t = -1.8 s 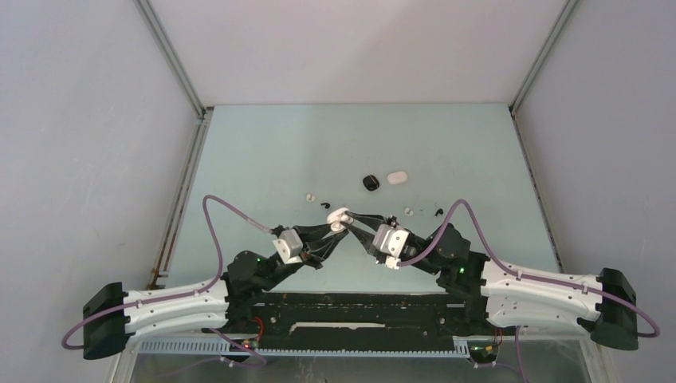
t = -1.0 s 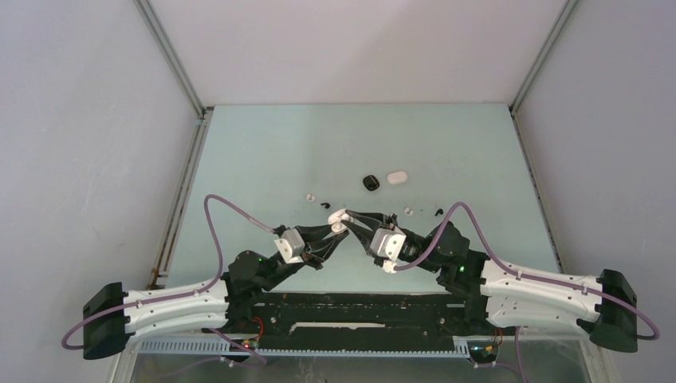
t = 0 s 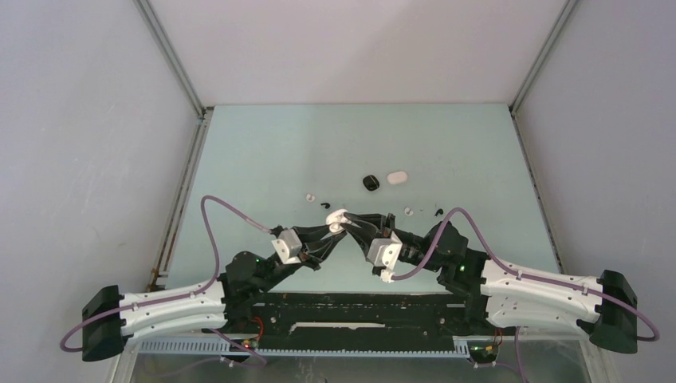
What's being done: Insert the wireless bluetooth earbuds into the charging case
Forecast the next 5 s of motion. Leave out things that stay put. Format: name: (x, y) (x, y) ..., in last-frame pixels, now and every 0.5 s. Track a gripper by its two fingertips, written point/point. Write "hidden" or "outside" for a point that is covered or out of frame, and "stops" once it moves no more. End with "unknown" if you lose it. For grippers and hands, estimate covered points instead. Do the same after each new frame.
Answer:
white charging case: (337, 220) (336, 219) (342, 223) (349, 227) (355, 236) (360, 244) (366, 242) (365, 242) (355, 243) (350, 243) (345, 242)
white earbud: (343, 220) (342, 220) (347, 224) (354, 229) (361, 239) (364, 248) hidden hidden hidden hidden hidden
robot's left gripper: (342, 225)/(345, 230) (341, 225)/(343, 229) (342, 226)/(345, 230) (349, 230)/(352, 234) (358, 244)/(360, 249) (362, 254)/(363, 258) (374, 254)/(375, 258) (365, 245)/(368, 248) (342, 244)/(345, 244) (353, 247)/(358, 246) (322, 248)/(334, 247)
robot's right gripper: (340, 222)/(342, 216) (341, 222)/(343, 214) (339, 228)/(347, 201) (386, 226)/(392, 187) (397, 246)/(395, 224) (382, 256)/(381, 228) (382, 271)/(377, 240) (393, 253)/(397, 222) (403, 219)/(421, 196) stops

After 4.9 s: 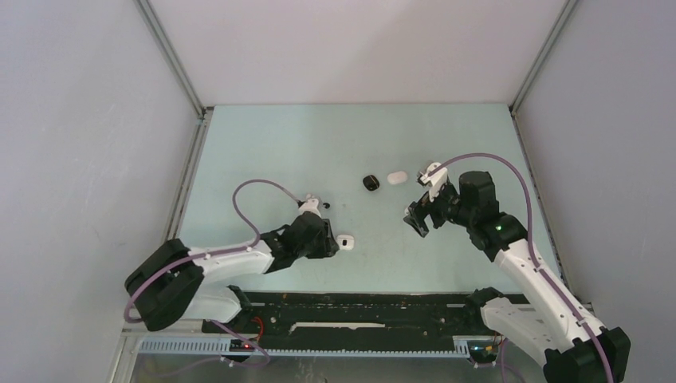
black charging case: (371, 182) (371, 182) hidden hidden hidden hidden (385, 206) (391, 224) (389, 228) (389, 229) (383, 254)
robot's left gripper: (325, 247)/(337, 247) (312, 244)/(324, 244) (314, 245)/(328, 245) (315, 247)/(329, 248) (317, 247)/(330, 248) (319, 247)/(332, 248) (335, 241)/(347, 243) (366, 234)/(373, 237) (384, 232)/(390, 233) (388, 234)/(390, 234) (379, 255)/(380, 258)
robot's right gripper: (405, 218)/(423, 196) (381, 208)/(395, 193) (363, 191)/(379, 179) (362, 188)/(377, 177) (367, 189)/(380, 180) (368, 191)/(378, 184) (385, 214)/(391, 202) (390, 235)/(393, 219) (388, 239)/(390, 223) (388, 239)/(391, 223) (391, 244)/(394, 219)

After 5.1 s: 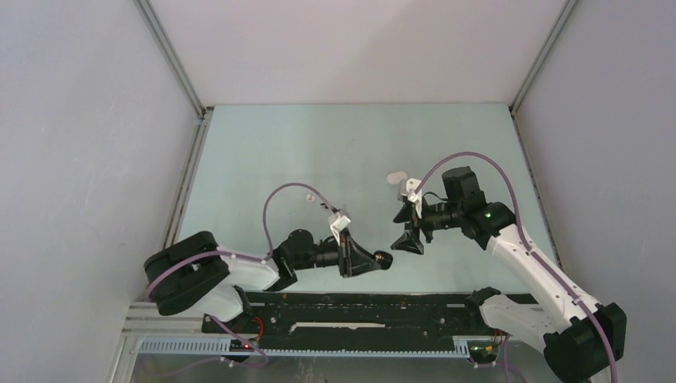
robot's right gripper: (391, 246)/(393, 222) (393, 261)/(391, 247) (391, 267)/(389, 259) (391, 272)/(389, 265) (393, 269)/(392, 262) (394, 269)/(392, 262) (393, 267)/(393, 259) (390, 250)/(389, 241) (394, 254)/(393, 238) (425, 210)/(429, 206) (440, 208)/(445, 205)

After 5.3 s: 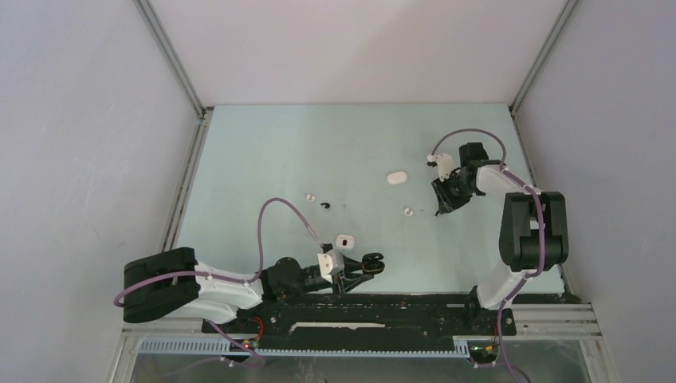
black charging case: (373, 263) (373, 263) (373, 263) (372, 263) (377, 257) (384, 246) (383, 238) (385, 229) stops
black earbud: (438, 212) (438, 212) (437, 208) (438, 208) (431, 198) hidden (418, 199) (407, 208) hidden hidden hidden
robot's left gripper: (372, 268)/(374, 274) (372, 268)/(373, 273) (372, 268)/(373, 274) (371, 270)/(372, 275) (372, 263)/(375, 268) (382, 252)/(385, 257) (383, 243)/(386, 248) (387, 236)/(390, 240) stops
robot's right gripper: (441, 211)/(447, 207) (440, 212)/(446, 208) (439, 208)/(443, 205) (439, 209)/(441, 207) (432, 193)/(434, 191) (425, 174)/(427, 171) (421, 190)/(423, 186) (406, 207)/(407, 204) (393, 218)/(394, 214) (388, 217)/(389, 214) (385, 220)/(385, 217)

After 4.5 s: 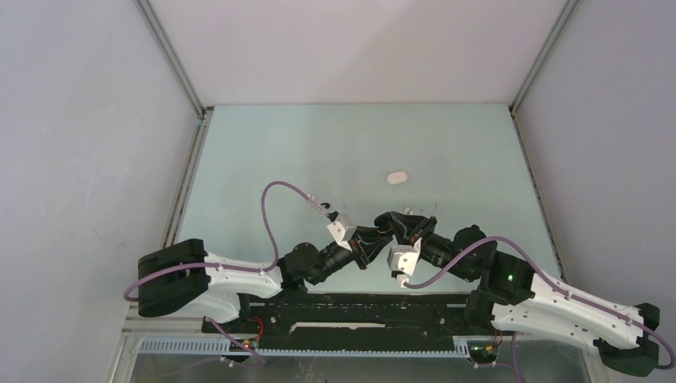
black charging case: (384, 224) (386, 226) (387, 227) (388, 227) (388, 227) (388, 226) (387, 229) (387, 235) (388, 241) (387, 243) (378, 241)
robot's left gripper: (388, 231)/(391, 235) (389, 233)/(392, 237) (390, 235)/(393, 239) (390, 235)/(393, 239) (390, 235)/(393, 239) (390, 235)/(393, 239) (390, 235)/(393, 240) (388, 244)/(391, 248) (390, 253)/(393, 258) (387, 249)/(390, 254) (383, 250)/(386, 255)
robot's right gripper: (389, 217)/(389, 214) (385, 220)/(385, 217) (383, 224)/(384, 221) (383, 224)/(383, 221) (384, 223)/(385, 220) (384, 225)/(384, 222) (383, 228)/(384, 225) (383, 240)/(382, 229) (388, 253)/(379, 224) (412, 261)/(402, 224) (425, 231)/(432, 201)

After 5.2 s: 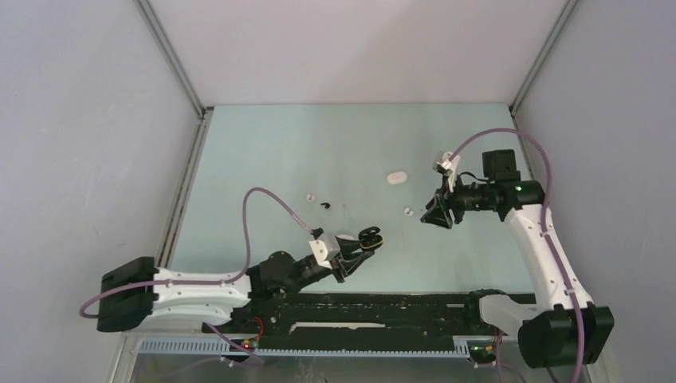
black charging case: (371, 238) (307, 222) (308, 224) (313, 226) (314, 226) (324, 230) (339, 241) (348, 246) stops
black earbud: (376, 239) (312, 221) (314, 224) (318, 226) (320, 226) (330, 231) (345, 242) (353, 248) stops
black earbud: (325, 205) (325, 205) (325, 205) hidden hidden hidden hidden (430, 240) stops
robot's left gripper: (370, 244)/(373, 249) (311, 230)/(315, 232) (311, 232)/(316, 235) (315, 234)/(319, 237) (316, 234)/(321, 237) (325, 237)/(329, 240) (341, 249)/(345, 254) (346, 253)/(350, 258) stops
robot's right gripper: (420, 219)/(425, 208) (368, 216)/(372, 209) (324, 207)/(331, 195) (321, 209)/(328, 200) (332, 208)/(334, 205) (395, 216)/(397, 212) (429, 248)/(430, 244) (427, 229)/(433, 220) (438, 232)/(446, 223) (432, 241)/(437, 232) (429, 243)/(434, 233)

